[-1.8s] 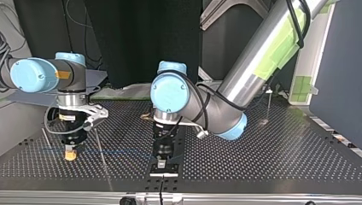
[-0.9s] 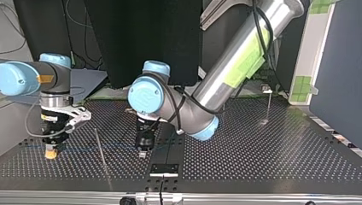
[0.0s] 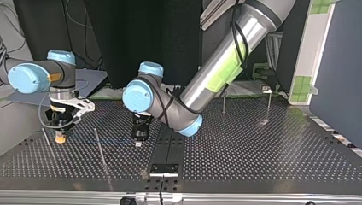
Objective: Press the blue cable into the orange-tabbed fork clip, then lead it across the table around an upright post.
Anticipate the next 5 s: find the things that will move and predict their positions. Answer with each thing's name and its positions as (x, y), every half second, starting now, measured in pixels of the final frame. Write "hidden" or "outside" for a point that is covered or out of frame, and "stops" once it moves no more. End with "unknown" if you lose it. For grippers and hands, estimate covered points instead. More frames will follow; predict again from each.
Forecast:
robot's left gripper: (139, 146) (140, 141) (141, 142) (141, 141) (140, 140) (141, 140) (142, 139) (143, 140) (143, 140) (145, 138) (146, 134)
robot's right gripper: (63, 136) (84, 123) (93, 115) (95, 110) (98, 105) (99, 100) (98, 95) (92, 86) (91, 85) (93, 84) (95, 82)

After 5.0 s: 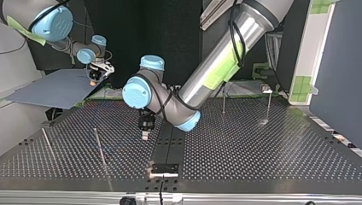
robot's left gripper: (146, 134) (143, 131) (132, 135) (116, 133) (111, 129) (113, 130) (114, 130) (120, 131) (131, 141) (140, 147) (156, 148)

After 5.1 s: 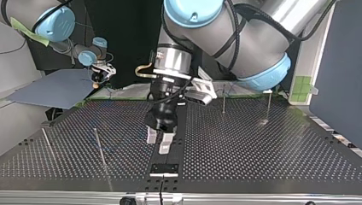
robot's left gripper: (159, 147) (173, 135) (180, 116) (186, 97) (194, 81) (205, 70) (209, 58) (203, 57) (207, 62) stops

